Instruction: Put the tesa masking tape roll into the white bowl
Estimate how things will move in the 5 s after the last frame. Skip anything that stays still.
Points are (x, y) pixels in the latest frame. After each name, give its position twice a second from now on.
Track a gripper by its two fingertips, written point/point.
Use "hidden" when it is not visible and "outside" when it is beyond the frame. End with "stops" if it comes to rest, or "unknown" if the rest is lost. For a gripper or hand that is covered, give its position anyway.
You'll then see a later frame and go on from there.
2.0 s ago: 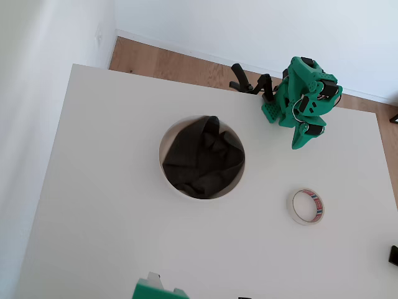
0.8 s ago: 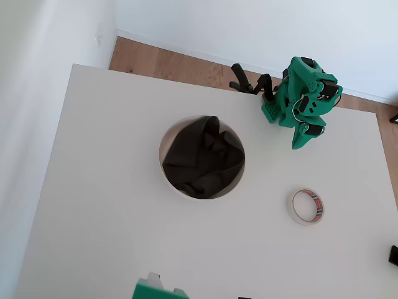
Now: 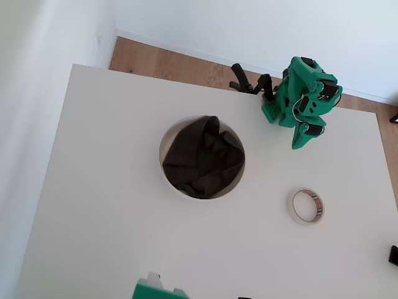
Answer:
masking tape roll: (305, 206) (305, 206) (305, 206) (305, 206) (305, 206) (305, 206) (305, 206) (306, 205) (312, 202) (315, 202) (328, 203)
gripper: (293, 150)/(293, 150) (293, 150)/(293, 150) (295, 152)/(295, 152) (297, 177)/(297, 178) (304, 190)/(307, 202) (306, 191)/(310, 203) (309, 190)/(312, 202) (311, 189)/(314, 199) (316, 186)/(319, 193) (312, 186)/(313, 191) (313, 188)/(313, 191)

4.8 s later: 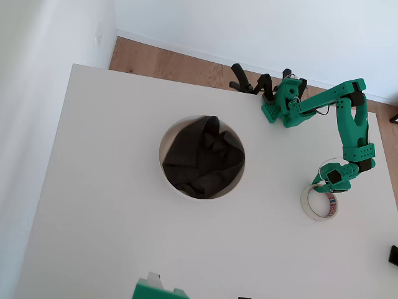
masking tape roll: (319, 202) (343, 203) (320, 189) (231, 170) (187, 169) (186, 172) (184, 174) (180, 177) stops
gripper: (313, 188)/(313, 190) (324, 190)/(324, 192) (328, 182)/(329, 184) (212, 155)/(210, 156) (199, 165)/(197, 166) (200, 167)/(190, 172) (199, 167)/(199, 167) (205, 172)/(205, 172) (247, 177)/(247, 177) (327, 189)/(327, 189) (338, 179)/(338, 179)

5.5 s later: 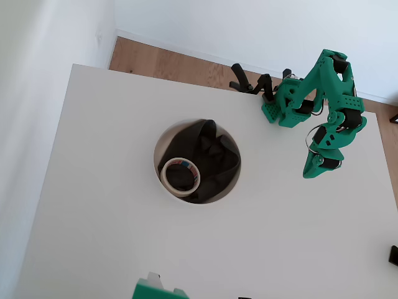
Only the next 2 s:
gripper: (304, 179)/(304, 179) (303, 175)/(303, 175) (290, 168)/(290, 168) (292, 157)/(292, 157) (292, 156)/(292, 156)

